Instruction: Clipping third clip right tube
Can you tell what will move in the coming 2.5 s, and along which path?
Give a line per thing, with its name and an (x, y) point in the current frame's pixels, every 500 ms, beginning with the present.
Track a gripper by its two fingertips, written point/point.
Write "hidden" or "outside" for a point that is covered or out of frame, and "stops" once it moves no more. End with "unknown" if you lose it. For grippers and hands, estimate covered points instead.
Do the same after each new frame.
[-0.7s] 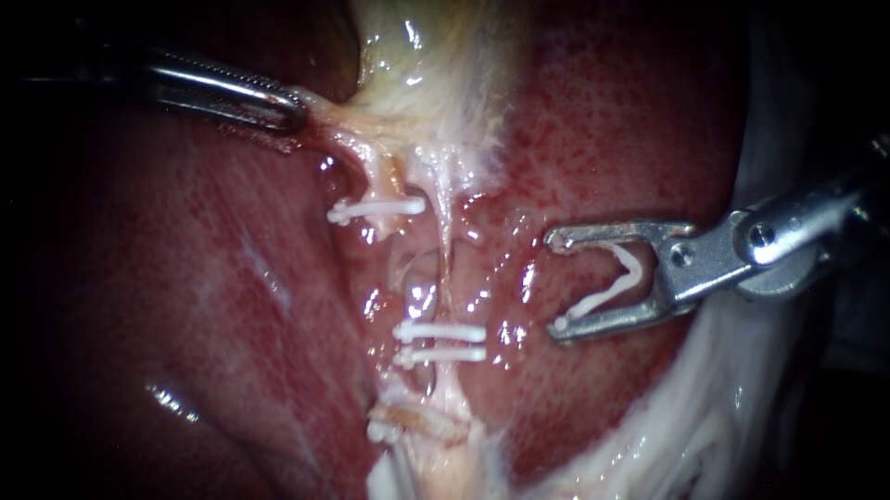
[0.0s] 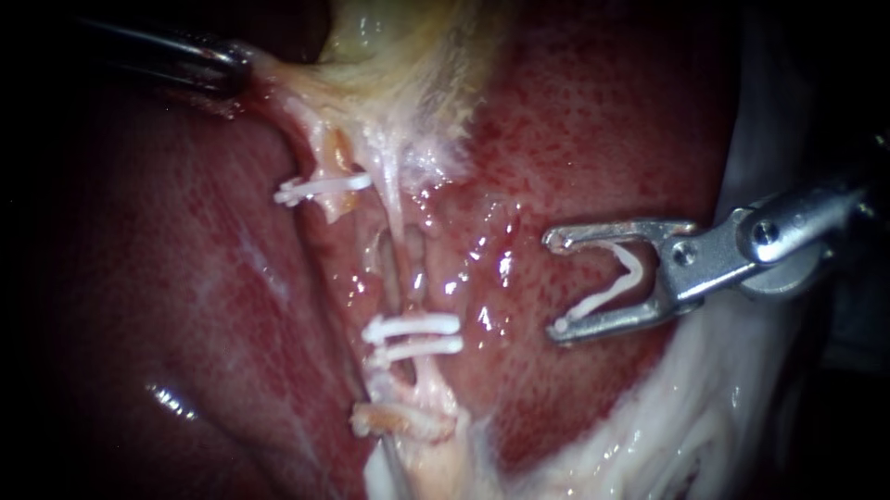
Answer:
white surgical clip: (601, 278) (523, 253) (457, 250) (414, 256) (412, 255) (420, 253)
right gripper: (545, 239)/(549, 332) (470, 217)/(466, 301) (411, 218)/(400, 294) (364, 227)/(358, 298) (357, 233)/(355, 292) (360, 237)/(360, 283)

